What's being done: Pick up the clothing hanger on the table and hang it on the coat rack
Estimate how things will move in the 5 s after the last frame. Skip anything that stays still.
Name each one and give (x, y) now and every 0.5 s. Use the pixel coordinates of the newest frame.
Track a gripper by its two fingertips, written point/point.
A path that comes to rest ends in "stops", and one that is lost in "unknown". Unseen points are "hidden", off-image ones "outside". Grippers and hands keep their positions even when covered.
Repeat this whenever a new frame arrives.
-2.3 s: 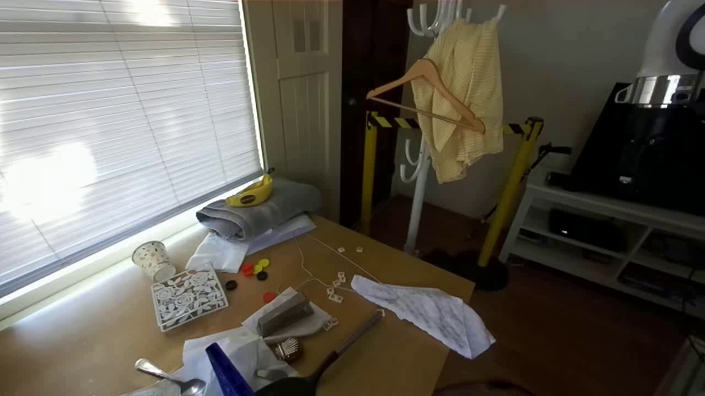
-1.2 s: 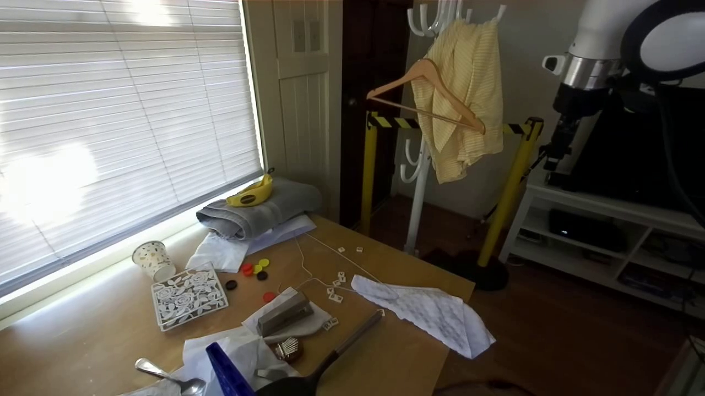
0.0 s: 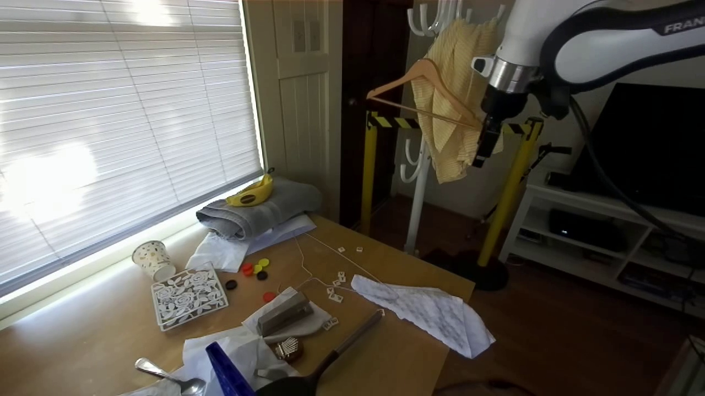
gripper: (483, 144)/(478, 164) (425, 172)/(427, 191) (412, 173)/(420, 192) (383, 192)/(381, 211) (352, 236)/(348, 255) (347, 268)/(343, 289) (356, 290)/(351, 312) (348, 284)/(339, 305) (346, 285)/(328, 304) stops

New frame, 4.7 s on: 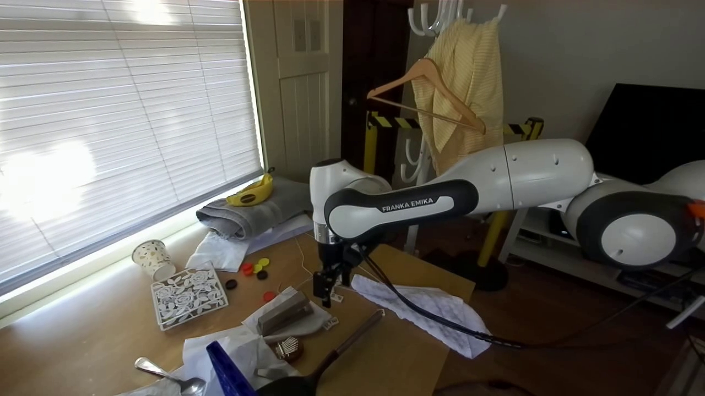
white wire clothing hanger: (335, 265) (335, 265) (335, 265) (335, 264) (335, 263) (331, 257) (314, 235) (293, 231) (288, 208) (301, 180) (328, 156)
gripper: (347, 285)/(328, 304) (350, 277)/(335, 297) (351, 279)/(339, 300) (344, 284)/(339, 294) (341, 288)/(341, 289) (335, 274)/(335, 275) (313, 235)/(313, 236) (286, 237)/(285, 237) (274, 219)/(273, 219) (294, 186)/(293, 186) (312, 156)/(311, 156)

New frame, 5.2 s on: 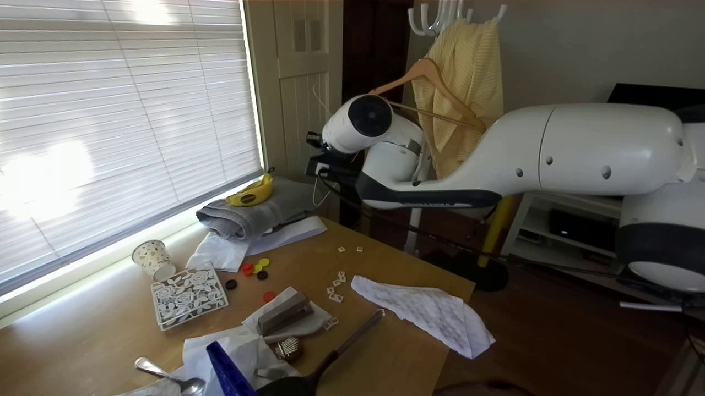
white wire clothing hanger: (339, 147) (352, 150) (336, 136) (345, 84) (370, 60) (406, 70) (437, 97) (451, 117) (451, 122) (478, 103) (505, 84)
gripper: (323, 148)/(322, 147) (330, 156)/(330, 156) (319, 150)/(318, 150) (301, 117)/(300, 117) (336, 82)/(336, 82) (364, 92)/(364, 91) (401, 102)/(400, 101) (419, 122)/(419, 122) (422, 119)/(421, 119) (471, 68)/(470, 68) (478, 74)/(477, 73)

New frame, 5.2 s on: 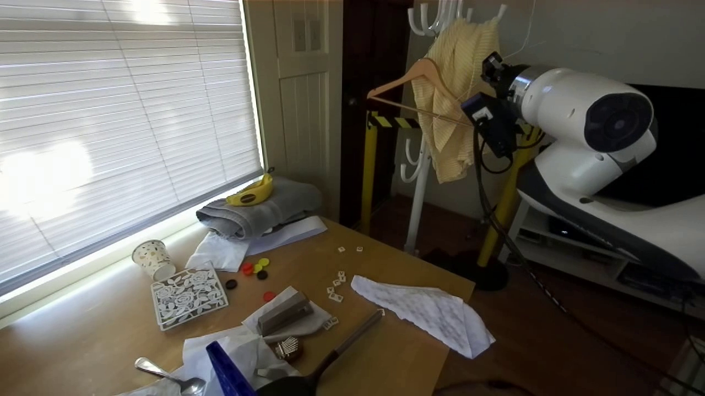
white wire clothing hanger: (515, 77) (524, 80) (532, 82) (530, 84) (521, 85) (514, 82) (506, 73) (503, 74) (494, 70) (486, 76) (480, 80)
gripper: (485, 75)/(484, 74) (487, 71)/(487, 71) (517, 71)/(516, 70) (515, 76)/(514, 75) (494, 83)/(494, 83) (489, 67)/(489, 66) (484, 55)/(484, 54) (483, 56)/(482, 55) (470, 49)/(470, 48) (459, 60)/(458, 56) (470, 65)/(462, 43)

